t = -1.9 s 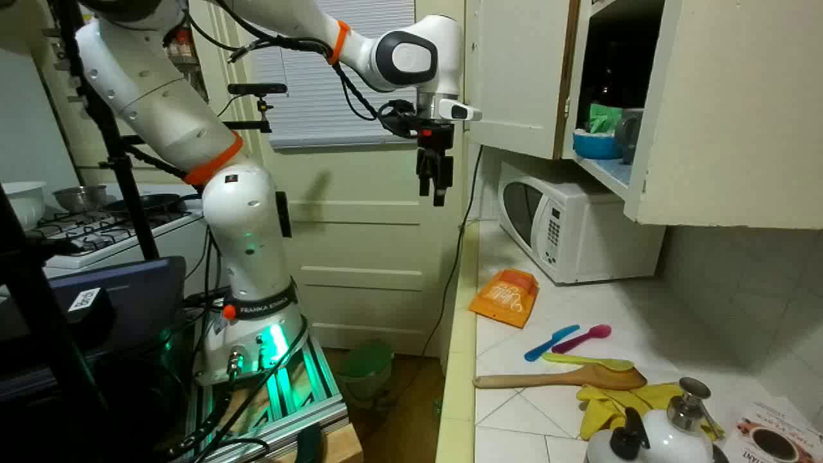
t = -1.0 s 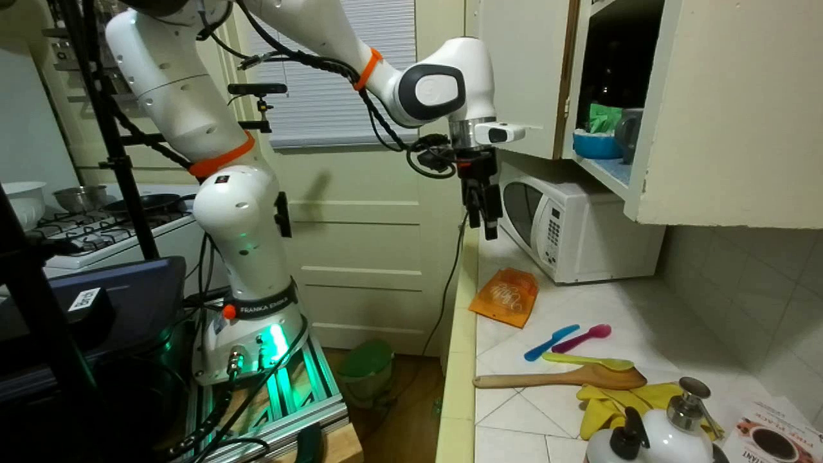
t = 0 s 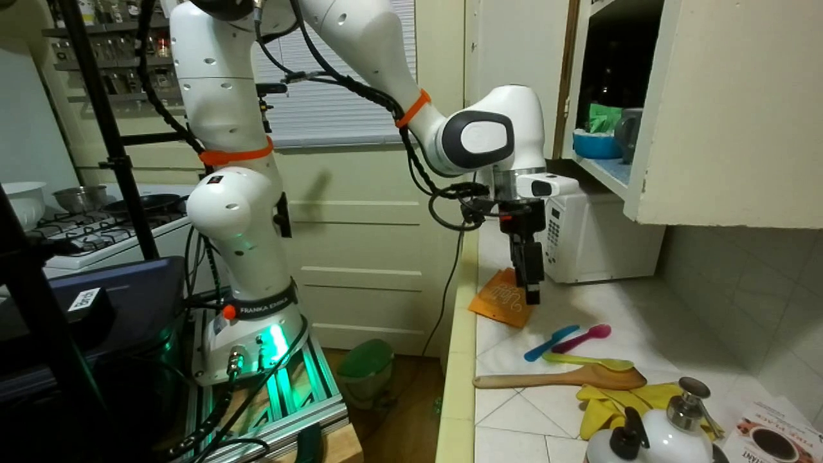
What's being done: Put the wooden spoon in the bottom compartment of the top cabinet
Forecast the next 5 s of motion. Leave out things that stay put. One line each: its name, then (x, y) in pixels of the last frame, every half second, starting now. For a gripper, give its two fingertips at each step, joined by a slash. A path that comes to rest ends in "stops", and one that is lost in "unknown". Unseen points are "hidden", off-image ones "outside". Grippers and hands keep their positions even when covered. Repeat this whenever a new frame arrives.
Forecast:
wooden spoon: (563, 378) (563, 378) (563, 378) (563, 378) (564, 378) (566, 379) (557, 370) (541, 346) (530, 332) (502, 310) (488, 261)
yellow-green plastic spoon: (588, 361) (588, 361) (588, 361) (588, 361) (588, 362) (590, 364) (582, 358) (565, 349) stops
gripper: (534, 304)/(523, 288) (536, 354)/(526, 324) (540, 365)/(528, 334) (559, 379)/(544, 347) (564, 398)/(550, 369) (564, 391)/(559, 381) (556, 384)/(552, 375) (544, 355)/(539, 347) (535, 343)/(528, 336) (502, 322)/(494, 317) (502, 267)/(492, 267)

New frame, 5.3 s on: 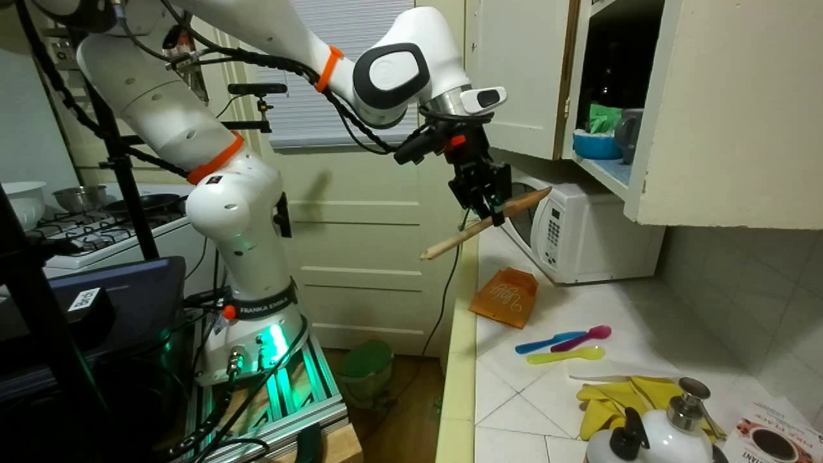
wooden spoon: (487, 223) (488, 217) (492, 202) (512, 152) (542, 97) (564, 75) (588, 59) (610, 61) (627, 76) (638, 80) (641, 81)
gripper: (501, 227)/(492, 228) (500, 219)/(491, 220) (507, 207)/(498, 209) (522, 156)/(512, 161) (565, 82)/(555, 93) (581, 70)/(570, 83) (607, 45)/(599, 62) (620, 56)/(612, 71) (640, 71)/(632, 85) (650, 71)/(643, 85) (650, 75)/(644, 88)

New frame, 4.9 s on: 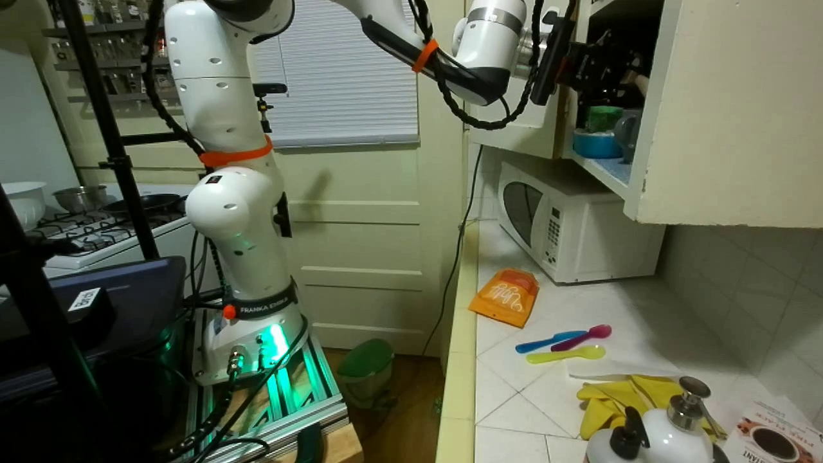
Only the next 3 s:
gripper: (650, 73)/(643, 87) (654, 76)/(647, 89) (660, 64)/(646, 91) (662, 46)/(639, 94) (655, 44)/(629, 90) (629, 49)/(604, 91) (583, 107)/(552, 135)

